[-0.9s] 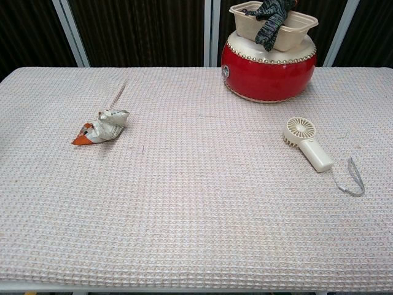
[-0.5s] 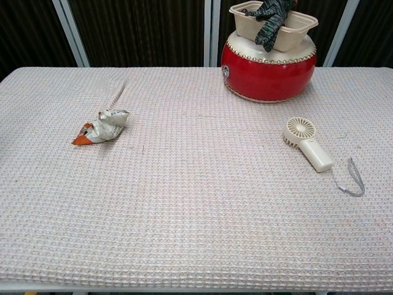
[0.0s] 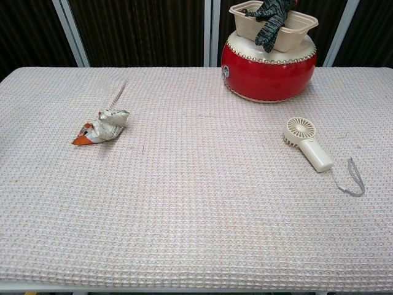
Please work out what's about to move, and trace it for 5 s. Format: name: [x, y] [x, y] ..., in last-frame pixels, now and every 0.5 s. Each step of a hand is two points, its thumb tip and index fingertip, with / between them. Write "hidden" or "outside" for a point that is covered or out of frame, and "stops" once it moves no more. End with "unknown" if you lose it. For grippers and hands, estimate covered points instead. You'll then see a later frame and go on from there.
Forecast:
five-fingered robot hand: outside outside [352, 163]/[319, 138] [347, 163]/[315, 139] [345, 162]/[313, 138] [344, 160]/[313, 136] [342, 162]/[311, 137] [341, 167]/[309, 140] [355, 145]/[323, 117] outside outside

